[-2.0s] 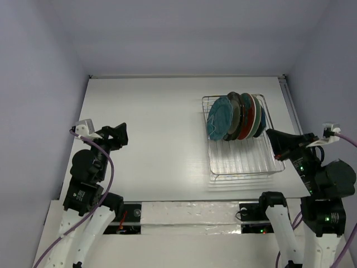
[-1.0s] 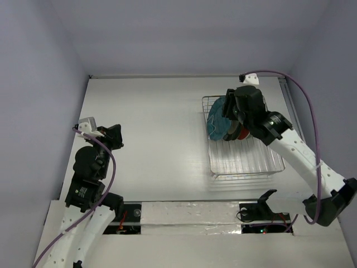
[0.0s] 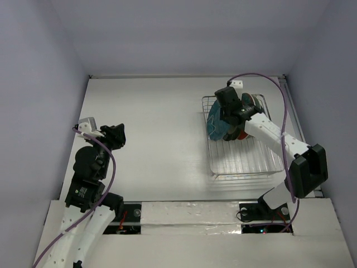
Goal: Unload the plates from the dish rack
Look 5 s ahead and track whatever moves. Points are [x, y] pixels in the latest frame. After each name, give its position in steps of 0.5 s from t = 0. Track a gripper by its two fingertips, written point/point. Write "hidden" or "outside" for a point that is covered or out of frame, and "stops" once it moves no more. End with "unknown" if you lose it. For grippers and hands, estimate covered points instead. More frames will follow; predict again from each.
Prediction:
teal scalloped plate: [220, 118] [223, 113] [221, 105] [194, 91] [159, 103] [145, 114] [141, 120] stops
right gripper: [221, 118]/[226, 119] [227, 113]/[231, 115] [228, 105]/[232, 108] [208, 90]/[210, 96] [171, 100]/[174, 103] [157, 110]/[160, 113] [152, 118]/[162, 121] [189, 110]/[193, 116] [221, 117]/[228, 121] [228, 121]/[236, 125] [228, 122]/[235, 125]

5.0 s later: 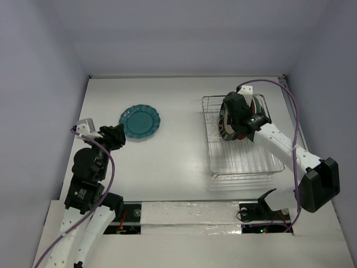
cream plate with dark striped rim: [231, 116] [231, 115] [238, 91] [199, 99] [156, 109] [141, 117] [140, 119] stops
glossy blue-grey plate: [236, 116] [236, 116] [236, 116] [236, 116] [236, 116] [236, 116] [236, 116] [236, 116] [236, 116] [236, 115] [239, 109]
right gripper: [228, 122]/[235, 125] [230, 119]/[234, 121] [244, 103]/[248, 106] [208, 107]/[212, 109] [168, 111]/[173, 115] [153, 118]/[158, 121] [151, 118]/[160, 121] [158, 118]/[170, 122] [214, 117]/[221, 120] [234, 115]/[242, 118] [239, 111]/[244, 113]

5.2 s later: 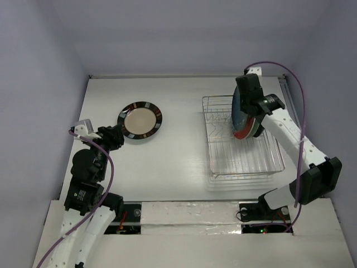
glossy blue-grey plate: [241, 107] [200, 96] [158, 108] [144, 115] [140, 116] [140, 117] stops
right gripper: [242, 109]/[245, 111] [209, 101]/[213, 105] [169, 110]/[174, 114] [154, 116]/[159, 120] [149, 117]/[155, 121] [146, 118]/[157, 123] [152, 119]/[163, 124] [175, 120]/[182, 123] [234, 117]/[241, 122] [245, 121]/[252, 126] [245, 121]/[250, 123]

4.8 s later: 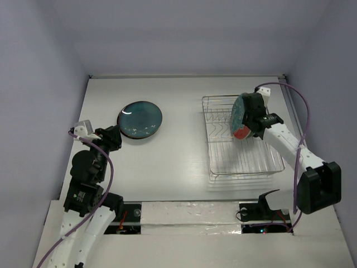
red plate with teal flower: [243, 116] [247, 111] [218, 85] [161, 109] [142, 117] stops
right gripper: [243, 123]/[248, 125] [249, 118]/[253, 120] [228, 92]/[233, 101] [171, 111]/[177, 115] [151, 119]/[158, 121] [145, 118]/[158, 122] [153, 118]/[165, 120] [191, 118]/[197, 122] [252, 122]/[258, 128] [249, 119]/[255, 122] [253, 118]/[257, 120]

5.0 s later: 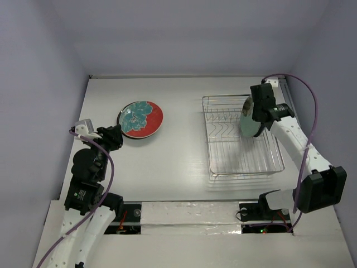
mint green plate with flower: [251, 115] [240, 89] [160, 108] [146, 114] [141, 116] stops
navy leaf-shaped plate: [257, 119] [257, 119] [257, 119] [257, 119] [257, 119] [257, 119] [257, 119] [257, 119] [258, 120] [260, 111] [258, 107]
wire dish rack: [242, 136] [242, 136] [242, 136] [242, 136] [242, 136] [242, 136] [242, 136] [242, 136] [241, 135] [240, 126] [238, 124]
right gripper: [253, 118]/[257, 120] [253, 98]/[252, 107] [174, 109]/[180, 113] [160, 116]/[165, 119] [152, 117]/[162, 120] [178, 115]/[190, 118] [225, 111]/[232, 115] [239, 113]/[244, 116] [248, 115]/[253, 116] [252, 109]/[256, 110] [248, 107]/[253, 108]

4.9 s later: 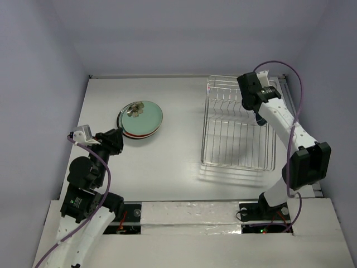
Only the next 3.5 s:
navy leaf-shaped plate: [260, 108] [250, 104] [269, 87] [193, 126] [155, 160] [152, 166] stops
wire dish rack: [240, 123] [232, 127] [232, 125] [232, 126] [231, 126] [231, 126] [231, 126] [235, 126]
right gripper: [250, 106]/[255, 108] [238, 108]/[243, 109] [258, 96]/[263, 97] [201, 122]/[205, 132] [166, 148]/[172, 160] [162, 154]/[167, 167] [167, 142]/[171, 164] [184, 151]/[188, 164]

